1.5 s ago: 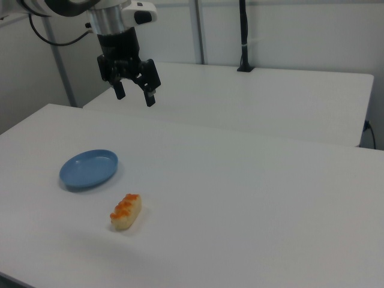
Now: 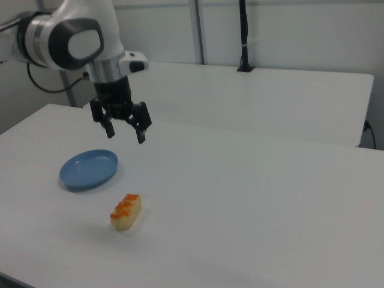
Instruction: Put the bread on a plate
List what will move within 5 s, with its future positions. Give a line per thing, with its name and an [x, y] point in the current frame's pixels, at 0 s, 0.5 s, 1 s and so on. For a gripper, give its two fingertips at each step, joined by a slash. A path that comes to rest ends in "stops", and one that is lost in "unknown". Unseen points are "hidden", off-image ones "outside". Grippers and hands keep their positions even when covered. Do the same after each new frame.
bread with orange topping: [126, 212] [126, 212] [126, 212] [126, 212] [126, 211] [119, 181] [102, 167] [84, 156] [88, 162] [91, 167] [94, 170]
gripper: [143, 140]/[115, 136] [130, 175]/[104, 171] [130, 193]/[105, 188] [136, 211]/[112, 205] [136, 216]/[119, 212] [129, 190]/[119, 187] [103, 151]/[94, 148] [90, 160]/[82, 157] [94, 166]/[88, 163] [96, 166]/[86, 159] [112, 131]/[99, 125]

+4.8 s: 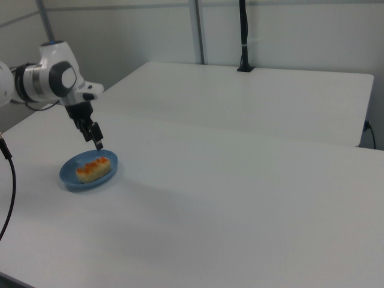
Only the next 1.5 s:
gripper: [102, 149]/[91, 142] [126, 112]/[108, 109] [151, 104]/[124, 101] [157, 103]/[131, 100]

